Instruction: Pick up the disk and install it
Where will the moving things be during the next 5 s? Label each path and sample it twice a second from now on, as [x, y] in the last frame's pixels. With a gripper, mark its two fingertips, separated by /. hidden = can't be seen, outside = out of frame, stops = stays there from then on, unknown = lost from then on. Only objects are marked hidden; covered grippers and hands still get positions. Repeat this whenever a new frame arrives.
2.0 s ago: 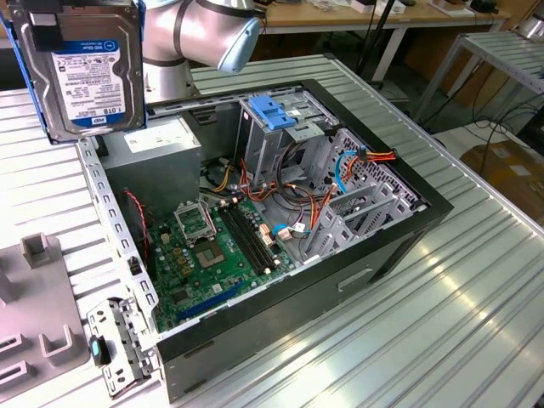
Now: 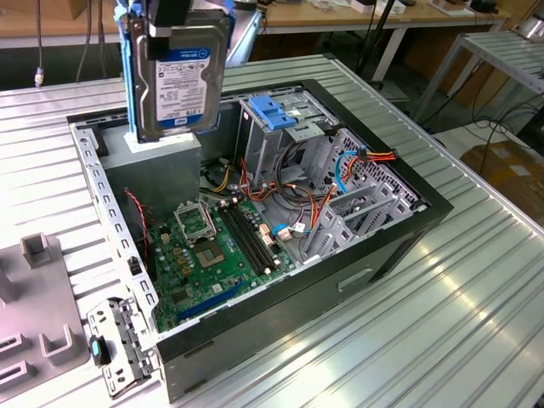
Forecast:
hard disk in blue caddy: [175, 72] [182, 72] [188, 72] [195, 72] [200, 72] [201, 74] [202, 75] [203, 77] stops
gripper: [151, 45]/[160, 60] [168, 46]/[178, 60] [175, 45]/[185, 60] [175, 45]/[185, 59] [175, 46]/[186, 60] [177, 48]/[187, 62] [178, 49]/[188, 64] [179, 51]/[189, 65] [180, 52]/[191, 66] stops

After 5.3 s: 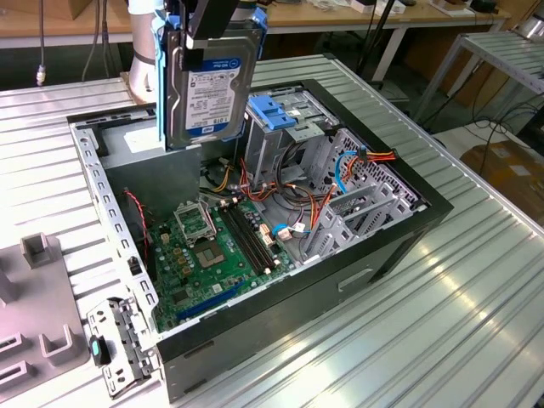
hard disk in blue caddy: [207, 80] [210, 82] [213, 85] [216, 88] [218, 91] [221, 93] [223, 95] [225, 97] [227, 99] [229, 101] [231, 103]
gripper: [184, 55]/[195, 70] [186, 56]/[197, 71] [190, 59]/[201, 74] [193, 62]/[204, 77] [196, 65]/[207, 80] [198, 68]/[210, 83] [200, 70]/[212, 85] [202, 71]/[214, 87] [204, 73]/[216, 89] [207, 75]/[219, 91] [209, 77]/[221, 93]

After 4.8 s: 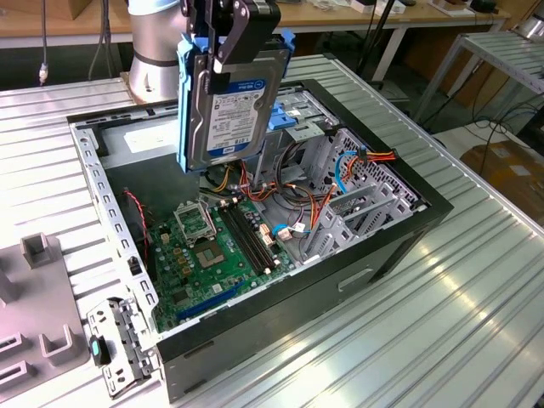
hard disk in blue caddy: [230, 102] [232, 104] [235, 106] [237, 109] [239, 112] [243, 113] [248, 113] [254, 112] [259, 112] [267, 115] [276, 118]
gripper: [208, 76]/[220, 92] [210, 78]/[223, 95] [212, 81]/[225, 97] [215, 84]/[227, 100] [217, 86]/[230, 103] [218, 87]/[231, 104] [218, 87]/[231, 104] [224, 87]/[237, 104] [237, 87]/[250, 104] [255, 87]/[268, 102] [257, 88]/[271, 104]

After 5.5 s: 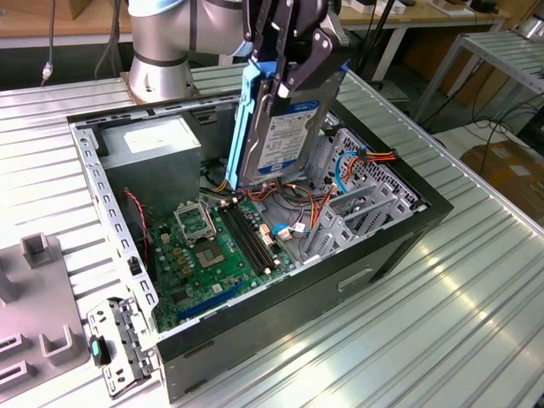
hard disk in blue caddy: [284, 122] [294, 129] [304, 136] [314, 144] [325, 148] [335, 152] [346, 153] [356, 153] [362, 151] [367, 150] [372, 151]
gripper: [265, 96]/[278, 113] [275, 108]/[289, 125] [285, 119]/[300, 136] [300, 123]/[315, 141] [312, 123]/[328, 140] [322, 127]/[338, 144] [335, 129]/[352, 145] [344, 128]/[360, 144] [353, 126]/[369, 142] [356, 126]/[373, 141] [359, 126]/[375, 141]

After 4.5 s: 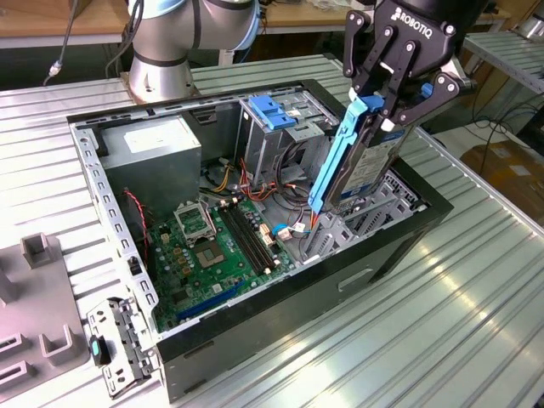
hard disk in blue caddy: [367, 150] [372, 151] [379, 152] [386, 153] [388, 155] [388, 156] stops
gripper: [356, 126]/[373, 141] [359, 126]/[375, 141] [368, 128]/[384, 143] [375, 129]/[391, 143] [377, 131]/[393, 145] stops

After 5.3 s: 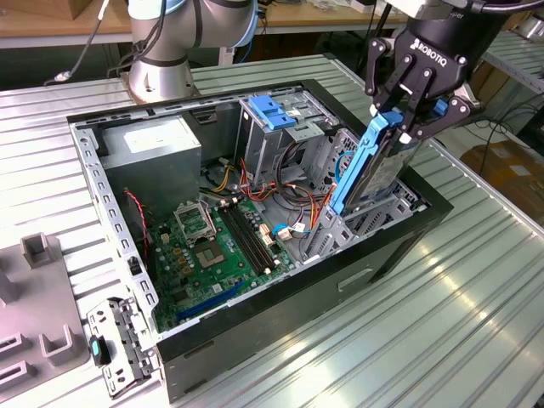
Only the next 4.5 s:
hard disk in blue caddy: [385, 161] [383, 163] [382, 166] [379, 170] [377, 175] [374, 179] [371, 184] [369, 188] [366, 192] [364, 196]
gripper: [376, 136]/[391, 151] [374, 139]/[389, 154] [373, 142]/[388, 157] [370, 147]/[385, 161] [368, 151]/[383, 165] [366, 154]/[381, 168] [364, 159]/[378, 173] [361, 164]/[375, 178] [359, 169]/[373, 182] [357, 173]/[371, 186]

